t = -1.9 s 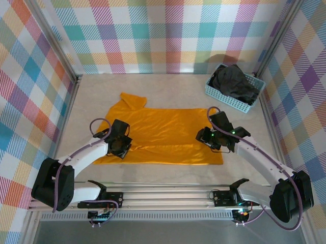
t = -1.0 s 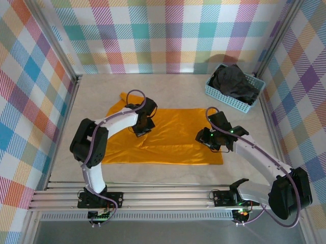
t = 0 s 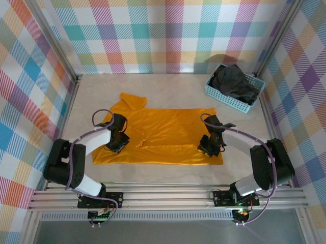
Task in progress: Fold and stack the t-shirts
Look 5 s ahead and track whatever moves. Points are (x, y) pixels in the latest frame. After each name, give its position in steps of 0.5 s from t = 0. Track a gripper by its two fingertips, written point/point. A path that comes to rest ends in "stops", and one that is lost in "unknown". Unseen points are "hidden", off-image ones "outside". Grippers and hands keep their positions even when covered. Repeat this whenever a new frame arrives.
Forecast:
orange t-shirt: (156, 134) (154, 139) (151, 143) (150, 144) (150, 144) (150, 144) (150, 144) (150, 144) (151, 145) stops
robot's left gripper: (120, 149)/(124, 145) (115, 157)/(118, 153) (109, 113)/(115, 108) (113, 102)/(119, 99) (114, 99)/(119, 97) (118, 100)/(118, 100) (119, 97)/(119, 97) (122, 92)/(122, 92) (122, 90)/(122, 90) (119, 99)/(119, 99) (106, 121)/(106, 121)
robot's right gripper: (200, 151)/(204, 153) (198, 161)/(202, 163) (198, 125)/(206, 129) (198, 114)/(205, 117) (197, 114)/(204, 118) (196, 116)/(203, 119) (205, 115)/(211, 119) (207, 114)/(213, 117) (209, 116)/(211, 117) (211, 116)/(211, 116) (216, 124)/(216, 124)

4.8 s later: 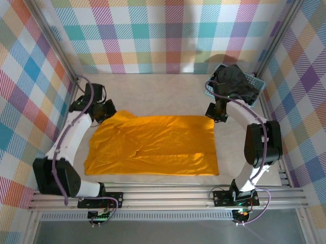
orange t-shirt: (151, 146) (152, 149) (152, 152) (152, 155) stops
robot's left gripper: (112, 112)/(112, 112) (100, 136)/(100, 136) (95, 146)/(95, 146) (95, 151)/(95, 151) (96, 155)/(96, 155) (99, 157)/(99, 157) (102, 159)/(102, 159) (105, 162)/(105, 162) (111, 162)/(111, 162) (120, 158)/(120, 158) (124, 157)/(125, 157)
robot's right gripper: (213, 117)/(213, 117) (216, 132)/(216, 132) (216, 142)/(217, 142) (216, 145)/(216, 145) (216, 146)/(220, 149) (212, 144)/(215, 145) (208, 144)/(210, 145) (208, 144)/(210, 145) (202, 138)/(204, 139) (200, 140)/(202, 141) (198, 143)/(200, 144)

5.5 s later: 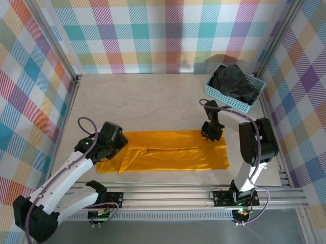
orange t-shirt: (163, 150) (173, 147) stops
robot's left gripper: (114, 149)/(123, 141) (118, 138)/(121, 134) (135, 140)/(141, 137) (141, 140)/(145, 139) (144, 139)/(144, 139) (153, 147)/(153, 147) (155, 155)/(161, 153) (138, 143)/(143, 140) (120, 156)/(124, 152) (119, 152)/(123, 149) (122, 148)/(123, 147)
robot's right gripper: (207, 138)/(209, 139) (213, 131)/(217, 133) (199, 131)/(205, 133) (196, 132)/(202, 134) (196, 132)/(203, 135) (196, 133)/(202, 135) (196, 133)/(202, 135) (191, 135)/(198, 137) (182, 140)/(189, 142) stops

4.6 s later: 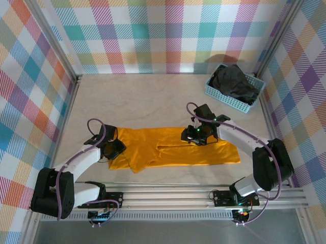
orange t-shirt: (173, 147) (173, 147) (173, 147) (173, 147) (173, 147) (173, 147) (173, 147) (173, 147) (173, 147) (173, 147) (173, 140)
robot's left gripper: (119, 152)/(123, 148) (122, 148)/(123, 147) (121, 147)/(121, 147) (121, 149)/(121, 149) (119, 142)/(119, 142) (118, 141)/(118, 141) (111, 137)/(119, 129) (116, 134)/(116, 134) (104, 141)/(110, 136) (138, 152)/(139, 151) (133, 125)/(133, 124)
robot's right gripper: (182, 140)/(188, 142) (182, 140)/(188, 142) (182, 140)/(188, 143) (182, 140)/(188, 143) (182, 140)/(188, 142) (182, 140)/(188, 143) (182, 141)/(188, 143) (183, 141)/(188, 143) (190, 136)/(196, 139) (206, 133)/(211, 136) (201, 144)/(206, 147)

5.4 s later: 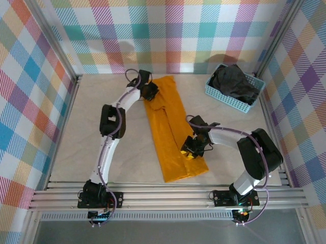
orange t-shirt: (172, 131) (171, 128) (171, 128) (171, 128) (170, 129) (170, 129) (170, 129) (170, 125) (170, 121) (171, 117) (171, 114)
robot's left gripper: (157, 93)/(158, 92) (166, 86)/(170, 81) (148, 111)/(153, 107) (144, 175)/(153, 173) (147, 173)/(150, 173) (154, 168)/(155, 168) (156, 167)/(156, 167) (152, 169)/(152, 169) (152, 168)/(152, 168) (150, 140)/(150, 140) (154, 113)/(154, 113)
robot's right gripper: (183, 153)/(187, 156) (169, 148)/(175, 152) (179, 140)/(186, 144) (191, 166)/(199, 169) (190, 167)/(198, 170) (186, 172)/(194, 174) (188, 173)/(192, 175) (185, 169)/(185, 169) (187, 171)/(187, 171) (187, 138)/(187, 138) (187, 112)/(187, 112)

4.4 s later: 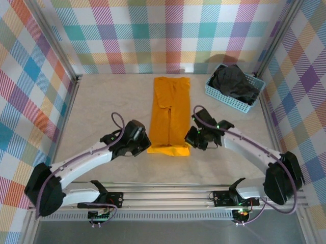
orange t-shirt: (171, 117) (171, 114) (171, 110) (171, 110) (171, 110) (171, 109) (172, 119) (172, 133) (172, 128) (172, 121) (172, 120)
robot's left gripper: (149, 144)/(149, 143) (154, 115)/(154, 114) (150, 111)/(161, 104) (147, 143)/(154, 136) (152, 138)/(156, 135) (154, 134)/(154, 134) (154, 139)/(154, 139) (153, 165)/(153, 165) (153, 129)/(153, 129) (152, 106)/(162, 95) (161, 141)/(170, 132)
robot's right gripper: (187, 143)/(187, 143) (187, 113)/(187, 113) (185, 104)/(192, 110) (186, 134)/(193, 140) (185, 137)/(189, 141) (188, 134)/(188, 134) (189, 140)/(190, 140) (192, 168)/(192, 168) (192, 127)/(192, 127) (188, 94)/(194, 100) (193, 118)/(201, 123)

